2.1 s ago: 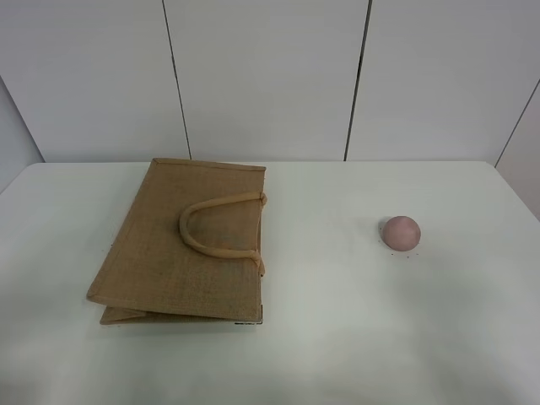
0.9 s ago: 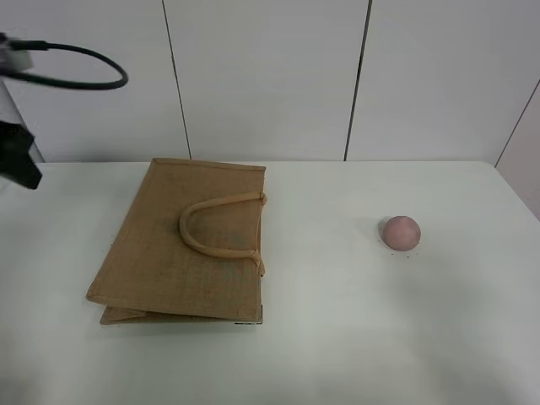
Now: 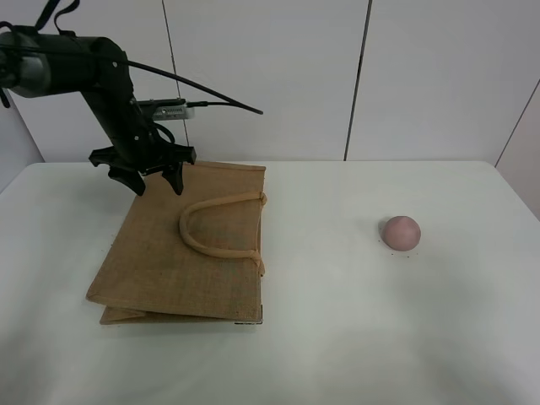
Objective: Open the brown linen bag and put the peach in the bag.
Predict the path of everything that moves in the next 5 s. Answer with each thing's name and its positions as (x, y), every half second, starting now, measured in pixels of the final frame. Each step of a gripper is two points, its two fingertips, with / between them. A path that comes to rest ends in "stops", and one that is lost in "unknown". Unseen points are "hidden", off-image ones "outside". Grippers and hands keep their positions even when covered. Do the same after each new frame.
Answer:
brown linen bag: (187, 242) (187, 242) (187, 243) (188, 245) (188, 244) (187, 240) (186, 230) (186, 219) stops
left gripper: (141, 195)/(179, 194) (160, 225)/(197, 223) (164, 231)/(200, 230) (170, 236)/(201, 237) (178, 235)/(194, 237) (174, 175)/(180, 177) (156, 98)/(162, 99) (140, 59)/(148, 61) stops
right gripper: outside outside outside outside outside outside outside outside (442, 232)/(494, 232) (388, 212)/(439, 207) (380, 228)/(427, 223)

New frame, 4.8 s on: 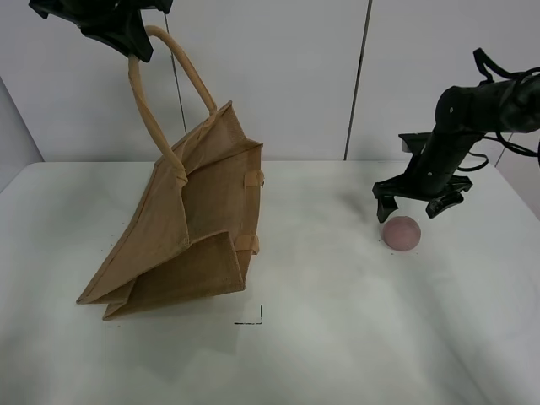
pink peach: (402, 233) (402, 232) (405, 209) (345, 127) (244, 159) (209, 183) (200, 196) (195, 208) (198, 211) stops
right gripper: (381, 222)/(430, 218) (377, 238)/(419, 233) (392, 207)/(402, 204) (333, 124)/(340, 122) (231, 153)/(237, 152) (190, 175)/(197, 176) (183, 189)/(192, 190) (183, 203)/(195, 203) (216, 213)/(253, 193) (298, 185)/(341, 173) (375, 171)/(421, 168)

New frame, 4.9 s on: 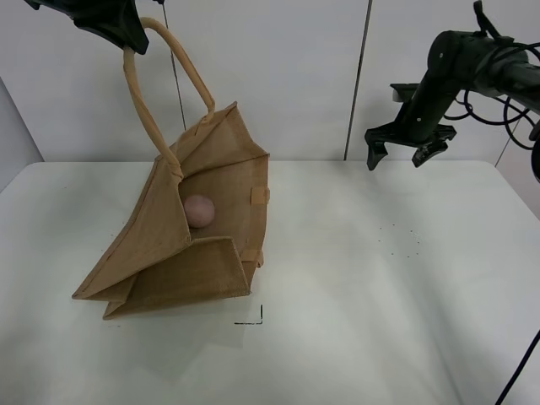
brown linen bag: (188, 223) (188, 223) (188, 223) (188, 223) (188, 223) (191, 235) (193, 246) stops
left gripper: (136, 52)/(143, 54) (136, 52)/(143, 54) (136, 52)/(143, 54) (136, 52)/(143, 54) (136, 52)/(143, 54) (164, 122)/(171, 124) (191, 193)/(197, 195) (150, 175)/(180, 180) (110, 166)/(155, 170) (71, 170)/(120, 170) (22, 192)/(66, 190)
right gripper: (370, 170)/(416, 166) (400, 182)/(450, 179) (473, 271)/(523, 269) (517, 341)/(538, 343) outside outside outside outside outside outside outside

